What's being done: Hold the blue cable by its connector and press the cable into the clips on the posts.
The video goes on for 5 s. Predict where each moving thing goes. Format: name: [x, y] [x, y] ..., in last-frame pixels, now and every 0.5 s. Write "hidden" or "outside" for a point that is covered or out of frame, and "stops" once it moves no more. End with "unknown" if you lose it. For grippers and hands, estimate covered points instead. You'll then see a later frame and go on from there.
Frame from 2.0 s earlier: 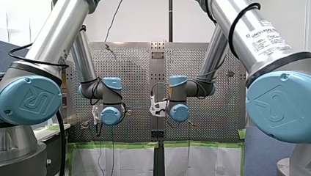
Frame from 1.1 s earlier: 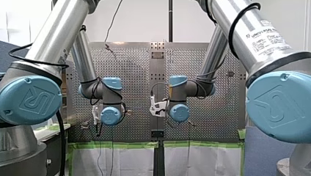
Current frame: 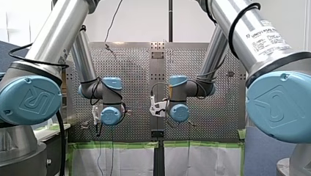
blue cable: [117, 122] [117, 122] [117, 122] [117, 122] [116, 123] [115, 125] [115, 125] [115, 124] [115, 119] [113, 111] [110, 103]
robot's left gripper: [122, 107] [122, 107] [122, 107] [122, 107] [122, 107] [122, 107] [121, 114] [121, 114] [119, 106] [118, 89] [117, 69]
robot's right gripper: [166, 104] [166, 104] [166, 104] [166, 104] [163, 109] [162, 120] [166, 117] [166, 117] [162, 97] [159, 72] [160, 56]

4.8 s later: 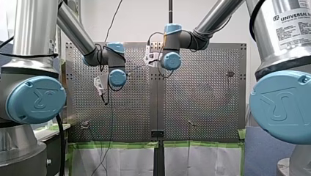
blue cable: [112, 105] [107, 98] [102, 95] [98, 92] [94, 90] [93, 89] [94, 90] stops
robot's left gripper: [118, 76] [114, 63] [107, 51] [101, 49] [97, 54] [97, 44] [97, 47] stops
robot's right gripper: [160, 61] [159, 60] [154, 62] [149, 49] [148, 41] [144, 47] [143, 45] [146, 47] [149, 47] [152, 47] [152, 52]

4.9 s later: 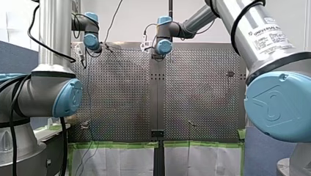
robot's left gripper: [98, 49] [97, 52] [97, 52] [98, 54] [99, 56] [99, 54] [101, 46] [104, 46] [104, 45] [104, 45] [108, 45]

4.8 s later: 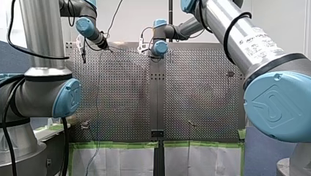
robot's left gripper: [105, 45] [112, 45] [114, 46] [116, 48] [118, 49] [119, 48] [120, 50] stops

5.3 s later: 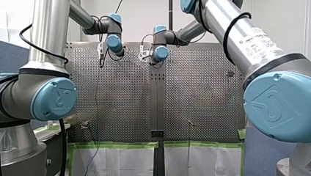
blue cable: [99, 93] [99, 93] [98, 92] [98, 91] [98, 88] [99, 86] [103, 85] [107, 86] [110, 87] [113, 89] [118, 92]
robot's left gripper: [121, 53] [121, 56] [122, 56] [127, 67] [129, 79] [132, 86] [136, 94] [143, 103] [145, 109] [149, 108] [158, 117]
robot's right gripper: [151, 62] [153, 70] [153, 70] [155, 76] [159, 83] [162, 90] [166, 97] [172, 103] [179, 111] [190, 132] [202, 152]

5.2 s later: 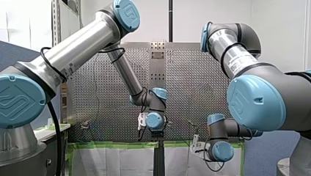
robot's left gripper: [164, 121] [171, 128] [176, 137] [179, 133] [178, 130] [176, 129] [178, 126] [178, 124] [179, 129] [179, 127] [182, 128]
robot's right gripper: [206, 155] [212, 139] [220, 116] [222, 121] [223, 121] [225, 124] [226, 125] [226, 122] stops

